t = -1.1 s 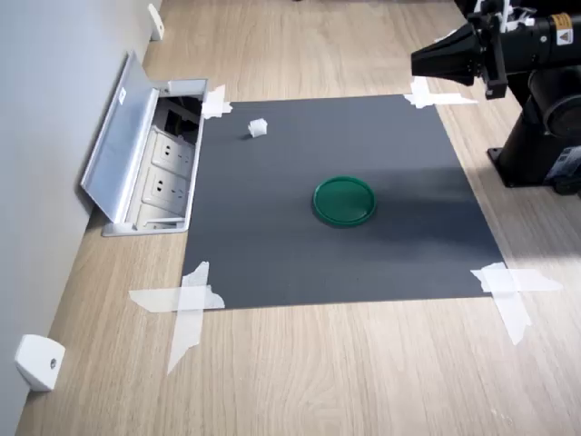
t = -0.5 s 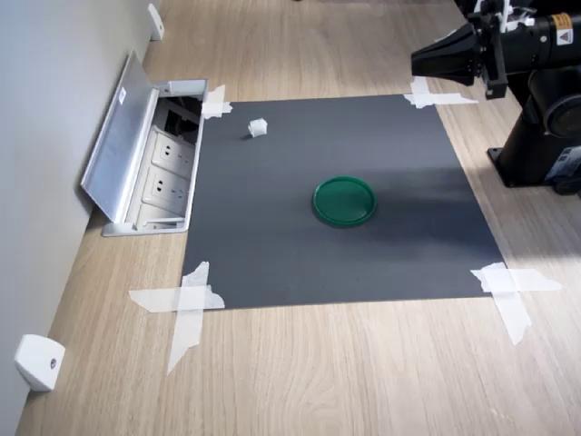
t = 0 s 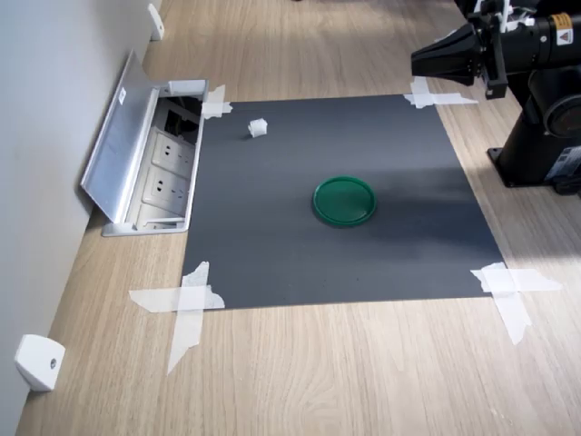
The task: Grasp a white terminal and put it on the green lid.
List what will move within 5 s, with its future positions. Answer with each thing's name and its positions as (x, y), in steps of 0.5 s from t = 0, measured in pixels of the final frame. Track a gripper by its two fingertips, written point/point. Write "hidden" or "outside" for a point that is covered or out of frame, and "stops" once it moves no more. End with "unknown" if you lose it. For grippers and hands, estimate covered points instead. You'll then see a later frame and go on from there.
white terminal block: (258, 128) (258, 128) (258, 128) (258, 128) (258, 128) (258, 128) (258, 128) (258, 128) (258, 128) (258, 128) (270, 124)
gripper: (414, 68)/(414, 68) (407, 40)/(407, 40) (374, 49)/(374, 49) (319, 97)/(316, 90) (295, 117)/(281, 88) (297, 122)/(285, 97) (298, 130)/(286, 106) (281, 127)/(269, 103) (266, 144)/(253, 121) (269, 149)/(255, 127) (265, 144)/(255, 126)

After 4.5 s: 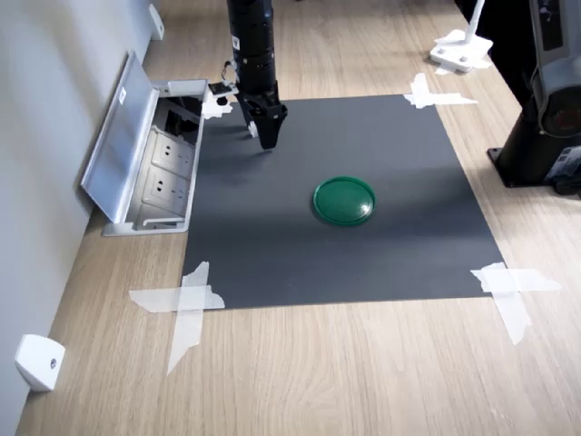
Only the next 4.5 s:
white terminal block: (258, 128) (270, 124) (283, 121) (295, 117) (335, 158) (349, 182) (346, 187) stops
gripper: (269, 149)/(255, 127) (265, 144)/(255, 126) (263, 136)/(261, 132) (295, 124)/(292, 120) (350, 169)/(344, 165) (344, 183)/(339, 178) (359, 201)/(333, 179) (331, 154)/(322, 143) (379, 44)/(379, 44) (420, 80)/(420, 79)

